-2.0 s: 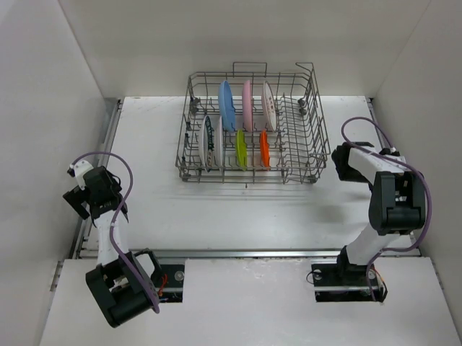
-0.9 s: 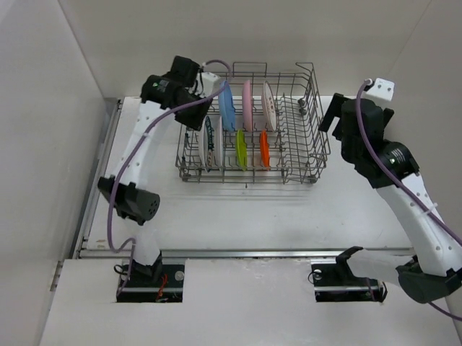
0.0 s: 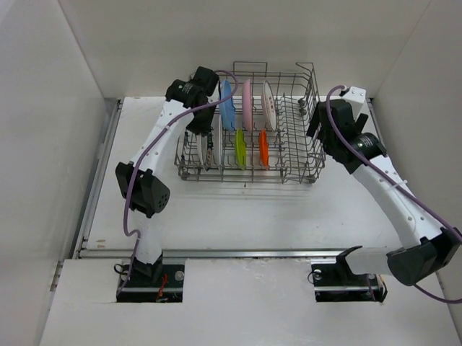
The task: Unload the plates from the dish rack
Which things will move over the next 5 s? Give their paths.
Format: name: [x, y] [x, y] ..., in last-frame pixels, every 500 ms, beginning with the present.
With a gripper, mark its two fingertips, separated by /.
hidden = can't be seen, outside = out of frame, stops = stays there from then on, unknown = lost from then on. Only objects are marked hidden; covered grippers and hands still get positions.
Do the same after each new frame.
grey wire dish rack: [251, 126] [251, 126] [251, 126] [251, 128] [251, 138] stops
white plate with teal lettered rim: [204, 142] [205, 142] [204, 142] [202, 143] [201, 150] [201, 140] [193, 125] [114, 131] [144, 167] [151, 176] [150, 178]
white plate with thin dark rim: [218, 141] [218, 141] [217, 141] [217, 143] [217, 153] stops
white plate with orange sunburst: [269, 106] [269, 106] [269, 106] [269, 108] [269, 117] stops
pink plate: [248, 106] [248, 106] [248, 106] [248, 107] [247, 117] stops
blue plate: [227, 106] [227, 106] [227, 106] [227, 107] [225, 115] stops
small orange plate: [263, 149] [263, 149] [263, 149] [263, 151] [263, 161] stops
small lime green plate: [240, 149] [240, 149] [239, 148] [239, 151] [239, 161] stops
robot's left gripper: [199, 134]/[203, 135] [198, 137]/[204, 139] [199, 137]/[202, 138] [198, 134]/[201, 135] [197, 138]/[200, 138] [194, 129]/[198, 131] [188, 110]/[191, 111] [100, 128]/[104, 128] [134, 167]/[136, 166] [139, 179]/[143, 175] [125, 181]/[136, 173]
robot's right gripper: [318, 126]/[345, 133] [311, 129]/[337, 135] [313, 131]/[340, 138] [313, 132]/[339, 139] [311, 133]/[338, 139] [306, 138]/[333, 142] [306, 140]/[332, 144] [307, 132]/[334, 137] [269, 130]/[298, 129] [218, 158]/[241, 150] [203, 159]/[220, 153]

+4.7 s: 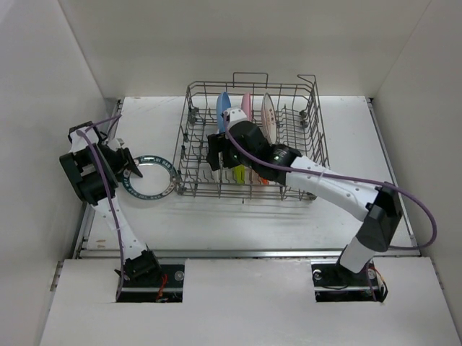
grey wire dish rack: [250, 140] [250, 140] [250, 140] [250, 140] [250, 140] [248, 145] [246, 149] [246, 149] [247, 146] [251, 141] [256, 137]
white plate with thin dark rim: [216, 156] [216, 156] [216, 156] [216, 156] [216, 156] [213, 149] [188, 130] [149, 129] [147, 168] [151, 173] [153, 172]
white plate with orange sunburst: [269, 119] [269, 119] [269, 119] [269, 119] [269, 119] [268, 124] [268, 128] [268, 128] [268, 126] [270, 120] [272, 116]
blue plate: [225, 118] [225, 118] [225, 118] [225, 118] [227, 117] [231, 120] [232, 125] [232, 125] [232, 122] [235, 118] [237, 115]
small orange plate: [263, 164] [263, 164] [263, 164] [263, 164] [262, 164] [259, 170] [257, 175] [257, 175] [257, 173] [262, 166] [266, 161]
small lime green plate: [238, 163] [238, 163] [238, 163] [238, 163] [238, 163] [235, 168] [232, 172] [232, 172] [232, 170] [238, 164] [242, 160]
robot's left gripper: [135, 183]/[142, 177] [116, 175]/[131, 166] [146, 114]/[175, 120] [207, 136]/[229, 153] [206, 143]/[223, 160] [211, 144]/[213, 145] [201, 109]/[204, 111] [118, 133]/[120, 133] [134, 162]/[136, 162] [129, 182]/[138, 178] [129, 189]/[142, 184]
robot's right gripper: [207, 158]/[227, 151] [202, 157]/[221, 151] [234, 129]/[262, 127] [282, 140]/[310, 144] [298, 143]/[327, 150] [302, 141]/[331, 149] [304, 136]/[332, 145] [308, 144]/[321, 149] [317, 142]/[320, 142] [323, 132]/[324, 132] [326, 123]/[328, 123]

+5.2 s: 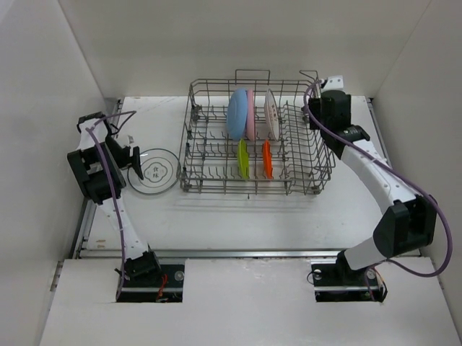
white plate with orange sunburst: [272, 115] [272, 115] [272, 115] [273, 115] [276, 99] [259, 109] [230, 148] [220, 156] [204, 148] [166, 133] [146, 152]
robot's left gripper: [128, 185]/[143, 179] [117, 161]/[142, 154] [98, 127]/[128, 123] [109, 149]/[137, 144] [110, 147]/[139, 143] [128, 141]/[154, 138] [163, 129]/[186, 133] [189, 141]/[206, 147] [201, 149]/[203, 149] [136, 121]/[138, 120] [127, 151]/[129, 150]
robot's right gripper: [319, 117]/[340, 115] [305, 95]/[332, 93] [267, 113]/[284, 110] [265, 123]/[269, 122] [269, 114]/[270, 114] [259, 119]/[260, 118] [233, 168]/[233, 167] [222, 175]/[222, 174] [216, 181]/[222, 170] [218, 159]/[243, 146] [233, 142]/[263, 136]

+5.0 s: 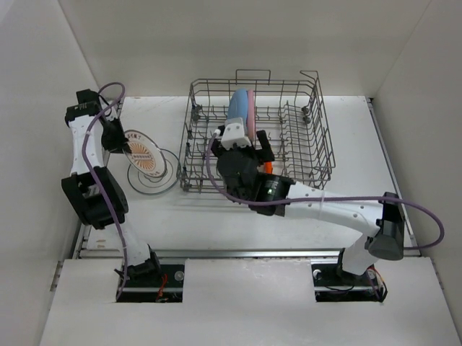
white plate with orange sunburst: [144, 154] [150, 164] [154, 166] [158, 168] stops
pink plate: [250, 115] [250, 115] [250, 115] [250, 115] [250, 115] [254, 108] [330, 70] [388, 100] [372, 158] [364, 166] [364, 165]
small orange plate: [267, 159] [267, 159] [267, 159] [267, 159] [267, 159] [269, 164] [269, 164] [270, 164] [270, 164] [272, 166] [274, 168]
small lime green plate: hidden hidden [243, 159] [243, 159] [243, 159] [245, 162] [245, 162] [246, 162] [247, 163] [248, 165] [250, 166]
robot's left gripper: [129, 152]/[130, 151] [132, 169]/[144, 162] [134, 176]/[151, 170] [126, 175]/[146, 172] [127, 175]/[148, 172] [124, 167]/[146, 163] [131, 163]/[153, 160] [170, 145]/[191, 149] [189, 159]/[192, 159] [193, 161]/[194, 161] [196, 165]/[197, 165]
robot's right gripper: [234, 140]/[264, 134] [240, 146]/[270, 142] [260, 111]/[281, 113] [250, 122]/[265, 121] [249, 118]/[255, 118] [248, 111]/[250, 111] [297, 73]/[299, 74] [373, 112]/[375, 113] [355, 153]/[357, 154] [346, 151]/[355, 157] [341, 120]/[356, 128]

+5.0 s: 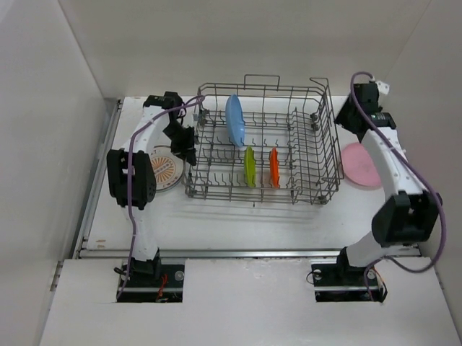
grey wire dish rack: [263, 143] [265, 143] [265, 143] [265, 143] [262, 139] [262, 139] [262, 138] [262, 137] [262, 136] [262, 133] [262, 130]
blue plate: [235, 120] [236, 123] [236, 120] [284, 50] [389, 97] [369, 145] [365, 162] stops
small orange plate: [274, 168] [276, 168] [276, 168] [276, 168] [274, 164] [274, 164] [273, 163] [273, 161] [274, 160] [269, 165] [262, 182]
robot's left gripper: [196, 165]/[197, 165] [199, 166]/[200, 166] [199, 166]/[200, 166] [199, 165]/[200, 164] [197, 160]/[198, 160] [196, 160]/[197, 160] [197, 159]/[198, 159] [199, 154]/[200, 154] [200, 158]/[201, 157] [202, 152]/[202, 151] [201, 146]/[202, 146]
robot's right gripper: [341, 120]/[356, 127] [231, 106]/[254, 98] [227, 127]/[227, 127] [267, 64]/[269, 64] [364, 94]/[366, 95] [350, 144]/[362, 150] [350, 112]/[373, 123] [272, 126]/[291, 126] [267, 153]/[270, 153] [266, 125]/[267, 125] [242, 185]/[242, 184]

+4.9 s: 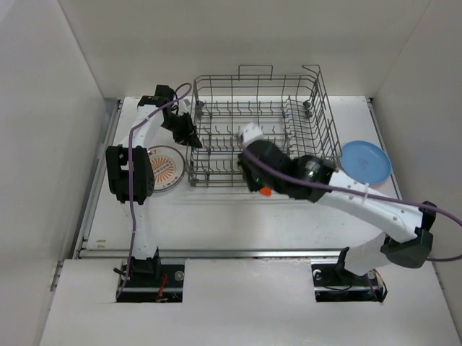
small orange plate: [263, 177] [253, 223] stops
small lime green plate: hidden [249, 153] [249, 153] [249, 153] [246, 151] [237, 142] [251, 216] [252, 220] stops
robot's left gripper: [201, 146]/[202, 146] [201, 146]/[202, 145] [200, 146]/[201, 146] [200, 147]/[201, 146] [199, 146]/[200, 146] [199, 147]/[200, 146] [198, 147]/[199, 146] [198, 147]/[199, 146] [188, 137]/[197, 133] [112, 95]/[144, 88] [50, 113]/[91, 104]
robot's right gripper: [244, 176]/[245, 176] [237, 227]/[238, 226] [210, 213]/[230, 199] [233, 157]/[250, 155] [243, 155]/[244, 155] [235, 147]/[236, 146] [246, 223]/[247, 222] [230, 229]/[251, 210] [297, 137]/[328, 144] [377, 131]/[410, 150] [376, 140]/[413, 153]

